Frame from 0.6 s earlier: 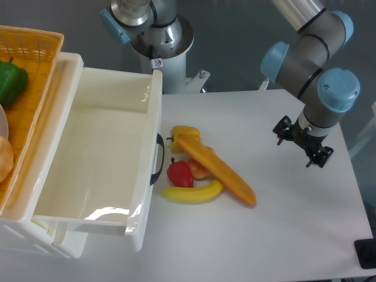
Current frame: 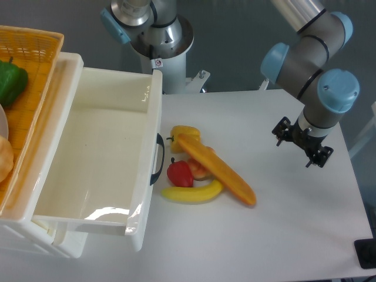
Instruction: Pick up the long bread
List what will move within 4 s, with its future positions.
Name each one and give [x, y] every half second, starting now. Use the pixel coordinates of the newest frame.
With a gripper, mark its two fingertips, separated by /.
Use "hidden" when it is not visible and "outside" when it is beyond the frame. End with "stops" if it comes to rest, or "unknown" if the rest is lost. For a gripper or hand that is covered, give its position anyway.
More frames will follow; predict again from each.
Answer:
long orange baguette: [217, 170] [217, 170] [217, 170] [217, 170] [218, 170] [220, 170] [221, 170] [233, 164] [251, 154]
gripper: [308, 164]/[281, 144] [309, 161]/[278, 149] [290, 168]/[259, 171] [269, 179]/[241, 190] [260, 182]/[234, 195] [256, 183]/[235, 195] [252, 187]/[242, 193] [254, 192]/[253, 192] [273, 185]/[271, 185]

